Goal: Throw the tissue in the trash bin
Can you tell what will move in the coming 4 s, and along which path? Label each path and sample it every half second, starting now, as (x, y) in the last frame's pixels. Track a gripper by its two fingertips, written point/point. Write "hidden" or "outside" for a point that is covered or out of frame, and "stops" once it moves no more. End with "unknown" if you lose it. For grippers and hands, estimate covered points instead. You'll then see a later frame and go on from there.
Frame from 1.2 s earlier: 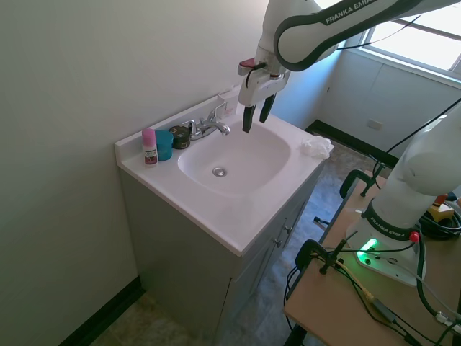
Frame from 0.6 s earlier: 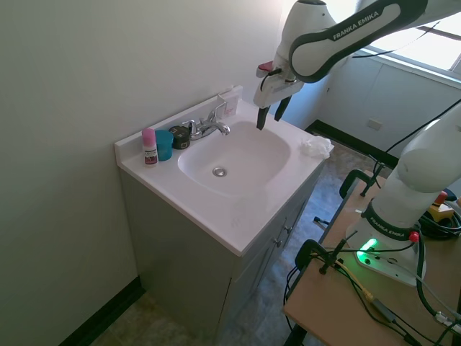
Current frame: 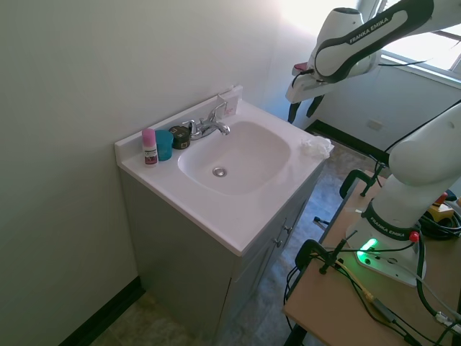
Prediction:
crumpled white tissue: (317, 147) (317, 147) (319, 148) (319, 148) (317, 148) (311, 142) (307, 131) (306, 119) (306, 110)
robot gripper: (290, 123)/(308, 117) (301, 139)/(318, 132) (305, 148)/(321, 141) (305, 149)/(317, 143) (305, 148)/(312, 144) (302, 141)/(306, 139) (299, 127)/(303, 126) (302, 115)/(305, 115) (303, 105)/(307, 106)

